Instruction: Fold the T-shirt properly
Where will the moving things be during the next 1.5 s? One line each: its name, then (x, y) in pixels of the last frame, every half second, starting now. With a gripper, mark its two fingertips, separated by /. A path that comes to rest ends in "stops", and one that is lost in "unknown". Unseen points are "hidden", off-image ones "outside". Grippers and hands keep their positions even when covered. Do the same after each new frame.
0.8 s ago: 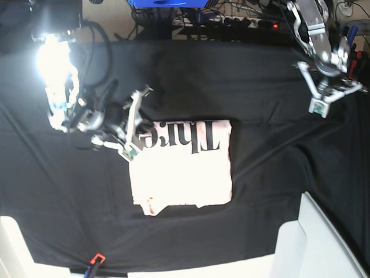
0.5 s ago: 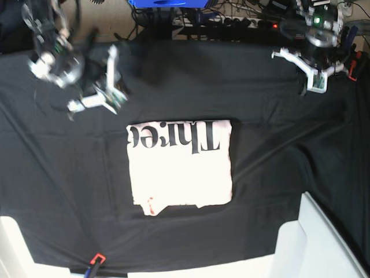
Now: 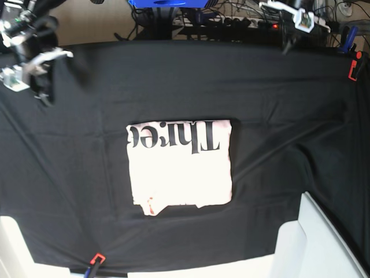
robot's left gripper: (285, 49)/(285, 49) (271, 3)/(270, 3) outside (234, 8)/(234, 8)
robot's right gripper: (52, 100)/(49, 101) outside outside outside

